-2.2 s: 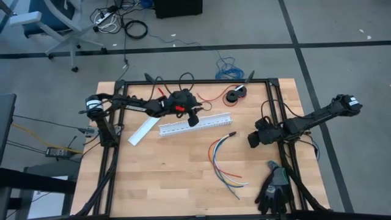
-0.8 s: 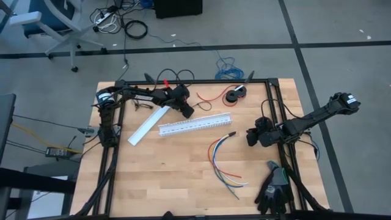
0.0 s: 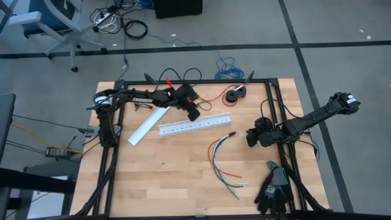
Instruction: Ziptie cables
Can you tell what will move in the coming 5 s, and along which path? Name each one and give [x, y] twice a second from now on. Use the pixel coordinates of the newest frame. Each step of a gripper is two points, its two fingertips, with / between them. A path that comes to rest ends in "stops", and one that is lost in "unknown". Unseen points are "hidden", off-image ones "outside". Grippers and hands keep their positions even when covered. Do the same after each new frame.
black zip tie: [195, 102] [209, 122] [210, 128] [210, 134] [210, 135] [211, 135] [211, 135] [210, 136] [207, 138] [204, 140] [204, 139]
robot's left gripper: [197, 107]/[197, 107] [208, 125]/[208, 125] [208, 139]/[208, 139] [208, 139]/[208, 139] [207, 141]/[207, 141] [208, 141]/[208, 141] [208, 141]/[208, 141] [208, 141]/[208, 141] [206, 143]/[206, 143] stops
robot's right gripper: [247, 131]/[248, 130] [244, 140]/[245, 139] [244, 143]/[246, 141] [240, 137]/[242, 136] [233, 136]/[235, 135] [230, 134]/[233, 134] [227, 129]/[230, 130] [222, 131]/[226, 131] [217, 135]/[219, 135] [224, 142]/[224, 141] [208, 142]/[208, 142]

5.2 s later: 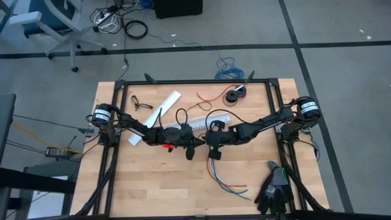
robot's left gripper: [205, 142]/[205, 142] [205, 141]/[205, 141] [204, 140]/[205, 143] [203, 138]/[204, 141] [199, 136]/[200, 138] [199, 135]/[200, 137] [199, 134]/[200, 136] [197, 133]/[199, 135] [197, 136]/[198, 138] [196, 140]/[197, 142] [196, 141]/[196, 143]

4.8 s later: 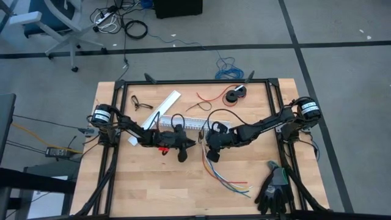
multicolored cable bundle: [217, 170] [217, 170] [217, 170] [217, 170] [219, 171] [219, 173] [220, 175] stops
black zip tie: [200, 137] [200, 137] [201, 137] [202, 138] [205, 140] [205, 144] [203, 144] [200, 145] [204, 146] stops
robot's left gripper: [196, 142]/[196, 144] [197, 136]/[197, 139] [201, 134]/[200, 138] [203, 135]/[201, 139] [199, 137]/[199, 138] [194, 145]/[194, 145] [192, 151]/[192, 151] [193, 152]/[193, 152] [199, 150]/[199, 150] stops
robot's right gripper: [207, 145]/[208, 142] [214, 147]/[216, 144] [215, 149]/[217, 146] [214, 149]/[216, 145] [214, 150]/[215, 146] [212, 144]/[213, 141] [207, 142]/[208, 140] [222, 147]/[222, 145] [212, 146]/[212, 145] [210, 142]/[211, 142] [210, 148]/[212, 148]

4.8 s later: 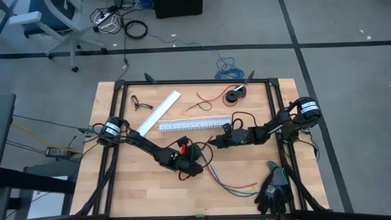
robot's left gripper: [200, 149]/[200, 149] [200, 150]/[200, 150] [200, 150]/[200, 150] [200, 149]/[200, 149] [201, 149]/[201, 149] [201, 151]/[201, 151] [196, 150]/[197, 151] [192, 147]/[192, 148] stops
robot's right gripper: [209, 144]/[211, 144] [211, 149]/[212, 148] [215, 144]/[215, 144] [213, 146]/[213, 145] [210, 142]/[210, 137] [209, 140]/[209, 140] [210, 139]/[210, 139] [210, 141]/[210, 141] [212, 143]/[212, 142] [209, 141]/[209, 136] [212, 142]/[212, 141]

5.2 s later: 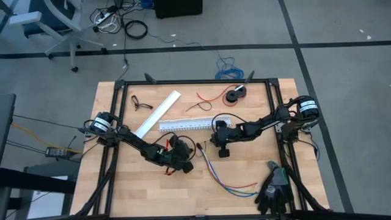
robot's left gripper: [193, 149]/[194, 150] [197, 145]/[198, 146] [201, 139]/[202, 140] [205, 140]/[205, 141] [207, 138]/[207, 139] [207, 145]/[207, 145] [209, 145]/[209, 146] [210, 145]/[210, 145] [210, 144]/[210, 144] [210, 142]/[210, 142] [210, 139]/[210, 139]
robot's right gripper: [213, 141]/[213, 141] [214, 138]/[214, 138] [208, 140]/[208, 140] [208, 141]/[208, 141] [208, 141]/[208, 141] [207, 141]/[207, 141] [207, 141]/[207, 141] [212, 135]/[212, 135] [220, 146]/[220, 146] [211, 146]/[211, 144] [208, 141]/[209, 137]

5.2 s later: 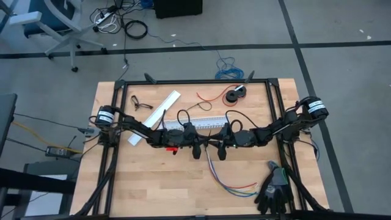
black zip tie: [207, 142] [207, 142] [206, 142] [207, 140] [208, 139] [210, 137] [210, 138] [211, 139] [211, 144] [211, 148] [211, 151]
robot's left gripper: [210, 138]/[210, 138] [210, 138]/[210, 138] [210, 138]/[210, 138] [210, 135]/[210, 135] [211, 129]/[211, 129] [212, 128]/[212, 128] [212, 128]/[212, 128] [213, 134]/[213, 134] [212, 147]/[212, 147] [211, 153]/[211, 153] [210, 155]/[210, 155]
robot's right gripper: [207, 141]/[208, 137] [205, 141]/[205, 137] [205, 139]/[206, 139] [207, 143]/[207, 143] [208, 146]/[208, 146] [209, 151]/[209, 150] [212, 155]/[212, 153] [213, 156]/[213, 154] [212, 152]/[212, 150] [218, 144]/[218, 144] [214, 142]/[214, 142]

